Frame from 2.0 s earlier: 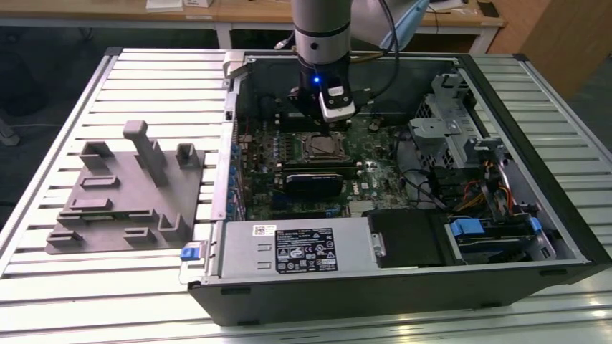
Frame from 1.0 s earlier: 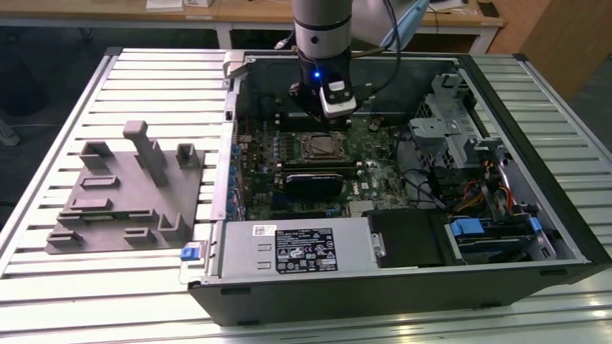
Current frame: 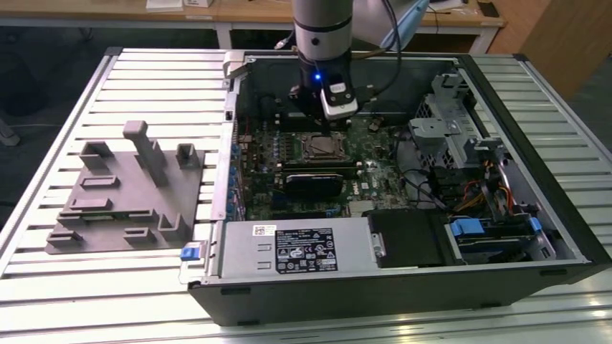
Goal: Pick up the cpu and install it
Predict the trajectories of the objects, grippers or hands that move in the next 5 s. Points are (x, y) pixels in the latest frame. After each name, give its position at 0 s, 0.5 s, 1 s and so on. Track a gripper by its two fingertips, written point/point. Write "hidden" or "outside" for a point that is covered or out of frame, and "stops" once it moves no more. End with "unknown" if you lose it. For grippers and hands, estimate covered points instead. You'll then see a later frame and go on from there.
gripper: (327, 138)/(327, 138) (327, 140)/(327, 140) (328, 143)/(327, 143) (328, 145)/(327, 145) (328, 147)/(327, 147) (328, 150)/(328, 150) (328, 153)/(328, 153) (327, 156)/(326, 156) stops

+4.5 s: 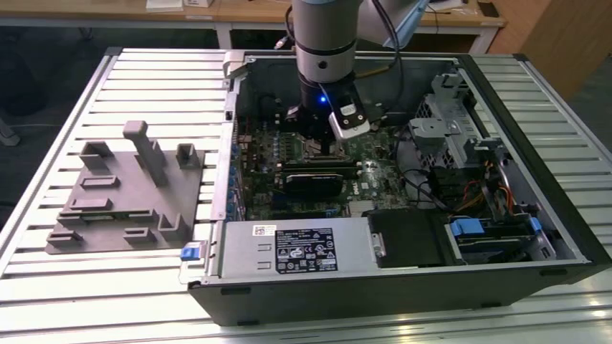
gripper: (326, 156)/(325, 156) (323, 157)/(323, 157) (321, 158)/(321, 158) (319, 160)/(318, 160) (317, 161)/(317, 161) (316, 161)/(316, 161) (313, 160)/(313, 160) (310, 161)/(310, 161) stops

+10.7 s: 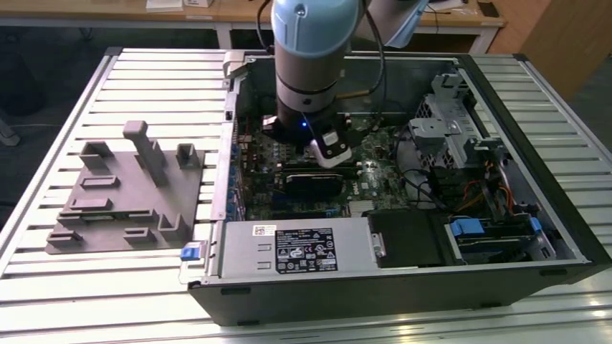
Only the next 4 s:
gripper: (301, 155)/(300, 155) (304, 158)/(304, 158) (313, 157)/(312, 157) (319, 156)/(319, 156) (323, 153)/(322, 153) (325, 151)/(325, 151) (326, 150)/(326, 150) (325, 147)/(325, 147) (325, 145)/(325, 145)

